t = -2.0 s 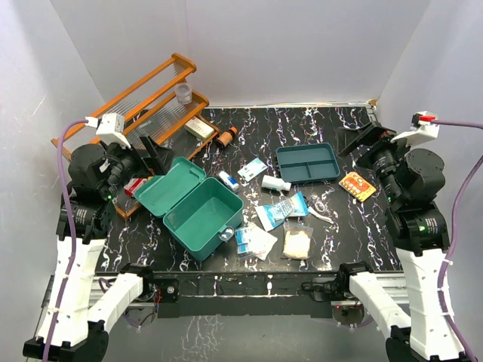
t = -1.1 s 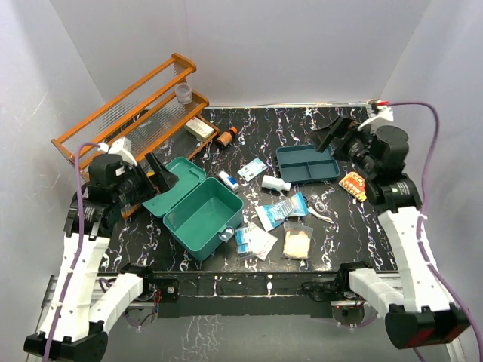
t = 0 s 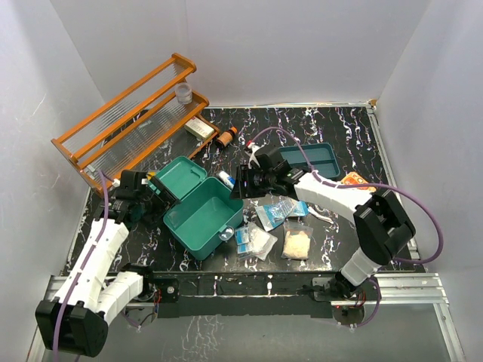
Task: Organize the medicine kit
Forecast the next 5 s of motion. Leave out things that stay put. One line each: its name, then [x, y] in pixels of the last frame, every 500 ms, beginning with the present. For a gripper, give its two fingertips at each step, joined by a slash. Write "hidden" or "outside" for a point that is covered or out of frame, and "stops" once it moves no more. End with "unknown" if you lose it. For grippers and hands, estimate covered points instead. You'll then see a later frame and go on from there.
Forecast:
green medicine box with hinged lid: [192, 206] [201, 200] stops
brown bottle with orange cap: [226, 137] [226, 137] [226, 137] [226, 137] hidden hidden hidden hidden [227, 120] [211, 167] [220, 200]
robot's left gripper: [166, 217]/[180, 202] [171, 204]/[185, 190] [160, 181]/[180, 174] [207, 145]/[230, 149] [221, 133]/[236, 139] [220, 133]/[235, 141] [220, 139]/[230, 144] [226, 143]/[234, 146] [223, 134]/[232, 132] [208, 183]/[216, 178] [213, 212]/[222, 207]
robot's right gripper: [231, 196]/[239, 195] [236, 201]/[242, 201] [244, 174]/[257, 177] [262, 176]/[276, 181] [269, 186]/[283, 191] [268, 189]/[281, 195] [267, 191]/[280, 196] [268, 190]/[281, 195] [271, 186]/[283, 191] [271, 186]/[283, 191] [271, 190]/[283, 195]

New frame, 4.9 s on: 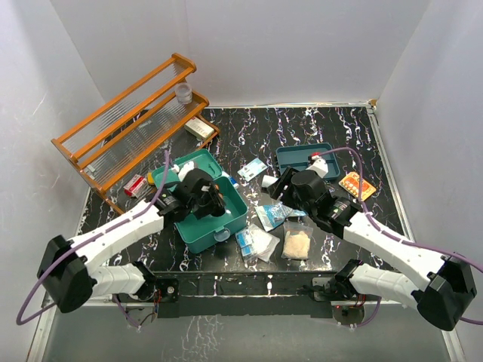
brown bottle with orange cap: [220, 200] hidden [232, 210] stops
robot's left gripper: [215, 207]/[223, 203] [218, 214]/[226, 210] [223, 216]/[236, 209] [221, 212]/[234, 207] [214, 207]/[229, 203] [213, 205]/[226, 201] [225, 204]/[231, 203] [221, 205]/[234, 204] [211, 175]/[230, 178] [256, 162]/[271, 179] [270, 169]/[281, 186]
robot's right gripper: [270, 188]/[283, 193] [273, 193]/[286, 198] [274, 195]/[287, 200] [274, 197]/[286, 202] [274, 195]/[288, 200] [279, 192]/[292, 196] [280, 197]/[293, 200] [280, 195]/[293, 197] [284, 178]/[297, 181] [315, 159]/[327, 166] [326, 161]/[337, 168]

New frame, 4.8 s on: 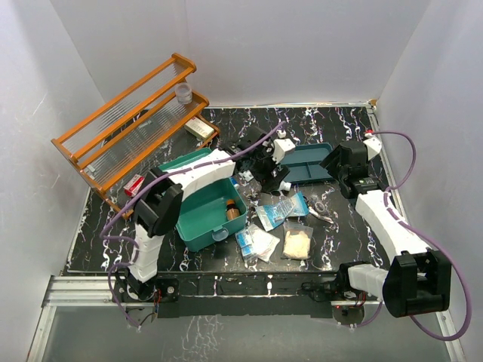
white plastic bottle: [275, 184] [275, 184] [275, 184] hidden hidden [270, 179] [241, 164] [202, 192] [205, 210] [210, 214] [212, 216]
robot's left gripper: [266, 171]/[278, 187] [272, 170]/[282, 186] [272, 176]/[279, 188] [268, 181]/[276, 192] [274, 181]/[278, 187] [264, 181]/[270, 186] [232, 166]/[241, 169] [197, 195]/[206, 193] [200, 213]/[209, 210] [209, 214]/[217, 211] [209, 217]/[219, 214]
robot's right gripper: [326, 159]/[337, 167] [330, 162]/[341, 170] [328, 165]/[338, 172] [328, 166]/[337, 172] [327, 166]/[336, 172] [326, 164]/[335, 170] [322, 164]/[331, 170] [313, 168]/[322, 173] [306, 172]/[316, 177] [307, 175]/[317, 180] [305, 178]/[315, 183]

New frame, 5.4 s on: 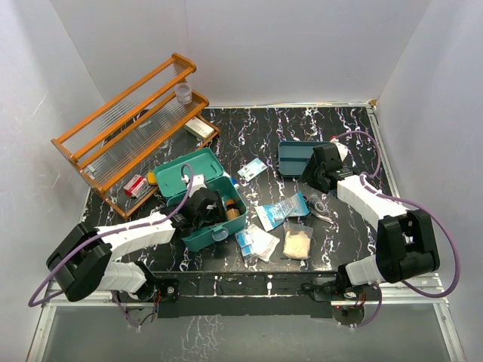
robot's left gripper: [208, 215]/[225, 212] [207, 205]/[226, 201] [207, 212]/[215, 211] [216, 213]/[221, 212] [205, 208]/[208, 207] [210, 221]/[213, 221] [210, 220]/[215, 221] [209, 207]/[216, 208] [216, 205]/[223, 205] [213, 200]/[223, 200] [209, 163]/[226, 165]
robot's right gripper: [304, 179]/[314, 184] [303, 181]/[313, 185] [301, 181]/[311, 186] [300, 181]/[309, 185] [299, 181]/[309, 186] [296, 177]/[306, 181] [296, 176]/[306, 180] [295, 176]/[305, 180] [294, 177]/[304, 181] [294, 176]/[304, 180] [295, 168]/[307, 173]

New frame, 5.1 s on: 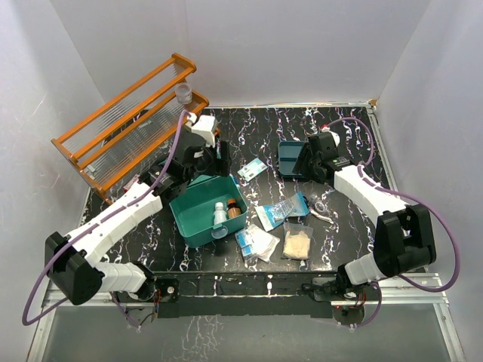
blue and clear plastic packet: [281, 210] [281, 210] [281, 211] [279, 197] [276, 169] [268, 144] [262, 154] [258, 159] [249, 165] [227, 179] [205, 193]
robot's left gripper: [212, 157]/[231, 161] [239, 150]/[260, 160] [253, 151]/[271, 162] [254, 151]/[272, 162] [258, 142]/[275, 154] [258, 126]/[273, 139] [259, 146]/[270, 150] [260, 159]/[264, 159] [258, 161]/[258, 162] [219, 186]/[220, 186] [204, 198]/[204, 197]
robot's right gripper: [296, 170]/[308, 175] [295, 195]/[311, 199] [292, 208]/[300, 211] [294, 205]/[294, 205] [294, 161]/[294, 161] [284, 135]/[284, 135] [277, 143]/[277, 143] [273, 145]/[273, 145] [276, 151]/[283, 146] [284, 155]/[292, 156] [285, 162]/[292, 165]

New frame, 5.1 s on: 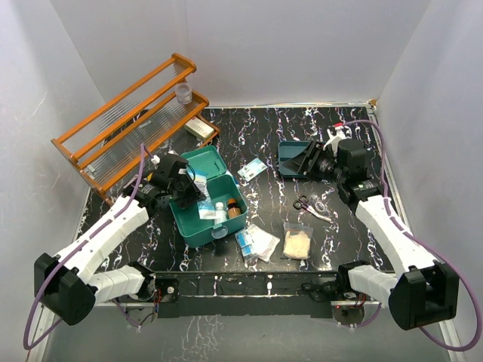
blue and clear plastic packet: [202, 195] [200, 204] [198, 211] [197, 215] [197, 215] [193, 216] [190, 216] [191, 216] [198, 214] [205, 212] [207, 212]
robot's left gripper: [204, 197]/[204, 197] [201, 210]/[201, 209] [196, 216]/[198, 215] [188, 209]/[200, 203] [192, 204]/[204, 200] [188, 208]/[189, 208] [182, 211]/[192, 206] [190, 211]/[192, 210] [198, 211]/[198, 211] [207, 202]/[208, 201] [194, 216]/[195, 215]
robot's right gripper: [285, 163]/[292, 166] [286, 183]/[291, 185] [290, 183]/[295, 184] [286, 185]/[291, 186] [283, 188]/[288, 190] stops

